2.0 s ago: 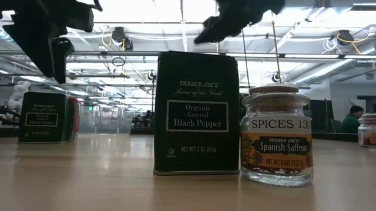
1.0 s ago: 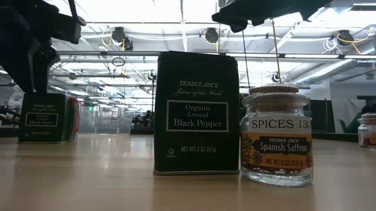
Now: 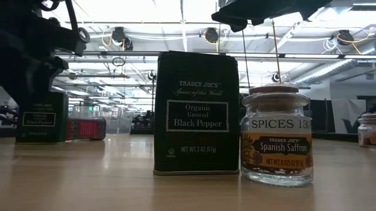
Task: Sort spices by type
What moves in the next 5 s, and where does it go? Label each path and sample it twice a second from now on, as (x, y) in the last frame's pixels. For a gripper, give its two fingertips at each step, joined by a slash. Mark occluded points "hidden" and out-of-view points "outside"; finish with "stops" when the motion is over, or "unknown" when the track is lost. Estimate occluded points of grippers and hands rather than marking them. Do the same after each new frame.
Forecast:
green black pepper tin: (41, 117) (41, 117) (94, 76) (136, 46) (144, 46) (148, 48) (157, 55) hidden hidden hidden hidden
robot's left gripper: (43, 109)/(27, 110) (41, 109)/(31, 110) (101, 55)/(94, 51) (131, 47)/(127, 43) (140, 44)/(137, 41) (141, 48)/(139, 44) (142, 48)/(139, 44) (126, 43)/(125, 38) (118, 47)/(117, 44) stops
robot's right gripper: (218, 11)/(212, 16) (216, 16)/(210, 21) (187, 22)/(184, 27) (159, 11)/(156, 26) (141, 26)/(144, 38) (141, 30)/(144, 36) (144, 34)/(146, 37) (188, 46)/(189, 48) (243, 71)/(244, 72) (255, 96)/(257, 96) (259, 108)/(259, 108)

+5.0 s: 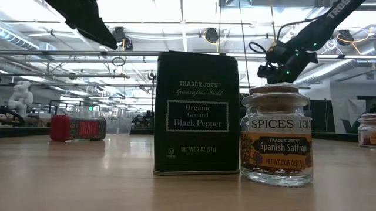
robot's left gripper: (118, 48)/(116, 45) (118, 48)/(117, 44) (118, 48)/(117, 44) (118, 48)/(117, 44) (118, 48)/(117, 44) (120, 46)/(118, 42) (120, 46)/(118, 43) (120, 46)/(117, 43) (120, 46)/(117, 43) (120, 46)/(117, 43) (120, 43)/(115, 35)
robot's right gripper: (259, 108)/(259, 108) (258, 108)/(258, 109) (258, 109)/(259, 109) (258, 108)/(258, 109) (255, 101)/(256, 101) (273, 89)/(275, 89) (285, 104)/(285, 104) (288, 113)/(288, 113) (281, 113)/(281, 113) (281, 107)/(281, 107) (248, 75)/(248, 75)

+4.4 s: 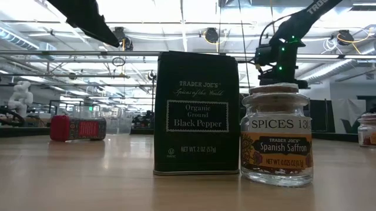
red spice tin: (78, 128) (78, 128) (78, 128) (78, 128) (78, 128) (78, 128) (77, 128) (76, 128) (77, 125) (90, 120) (92, 120)
robot's left gripper: (120, 46)/(117, 43) (120, 43)/(116, 35) (94, 84)/(92, 78) (88, 94)/(90, 95) (57, 85)/(65, 86) (63, 89)/(65, 89) (63, 103)/(63, 105) (63, 103)/(63, 105) (63, 104)/(63, 105) (76, 95)/(77, 96) (85, 83)/(88, 82)
robot's right gripper: (280, 111)/(280, 111) (256, 81)/(256, 81) (228, 59)/(228, 59) (169, 62)/(169, 62) (107, 77)/(107, 77) (95, 99)/(95, 99) (98, 110)/(98, 110) (95, 109)/(95, 109) (99, 122)/(99, 122) (108, 136)/(108, 136) (109, 133)/(109, 133)

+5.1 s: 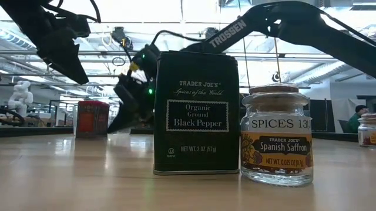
green black pepper tin: hidden hidden hidden hidden hidden hidden hidden hidden hidden (80, 22) (160, 43)
robot's left gripper: (85, 84)/(88, 82) (83, 84)/(82, 80) (62, 62)/(48, 37) outside outside outside outside outside outside (98, 22)/(95, 10) (157, 37)/(157, 29)
robot's right gripper: (108, 128)/(108, 128) (121, 102)/(121, 102) (142, 69)/(142, 69) (161, 58)/(161, 58) (184, 12)/(184, 12) (184, 18)/(184, 18) (181, 13)/(181, 13) (180, 12)/(180, 12) (187, 13)/(187, 13) outside (215, 8)/(215, 9)

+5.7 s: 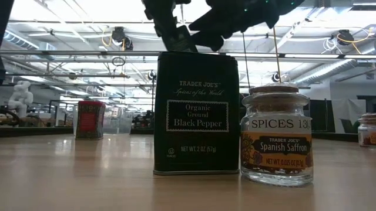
green black pepper tin: (182, 47) (182, 49) hidden hidden hidden (253, 86) hidden hidden hidden hidden hidden
robot's left gripper: (177, 44)/(176, 38) (178, 45)/(177, 40) (180, 45)/(180, 40) (182, 46)/(182, 39) (168, 35)/(168, 30) (156, 35)/(156, 29) (158, 38)/(158, 32) stops
robot's right gripper: (189, 27)/(185, 39) (183, 26)/(182, 37) (183, 30)/(183, 38) (183, 34)/(183, 37) (206, 45)/(206, 47) (246, 66)/(247, 68) (258, 85)/(258, 87) (262, 100)/(262, 101) (262, 109)/(262, 109) (262, 109)/(262, 110) (262, 102)/(262, 103)

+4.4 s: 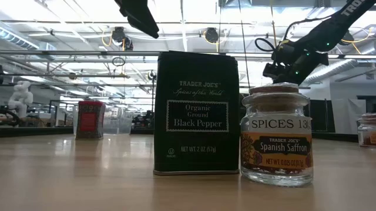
robot's right gripper: (262, 109)/(262, 110) (263, 105)/(263, 106) (268, 97)/(269, 98) (261, 101)/(261, 101) (263, 104)/(263, 104) (264, 104)/(264, 104) (280, 105)/(280, 105) (287, 103)/(287, 103) (285, 112)/(285, 112) (274, 109)/(274, 109) (280, 109)/(280, 109)

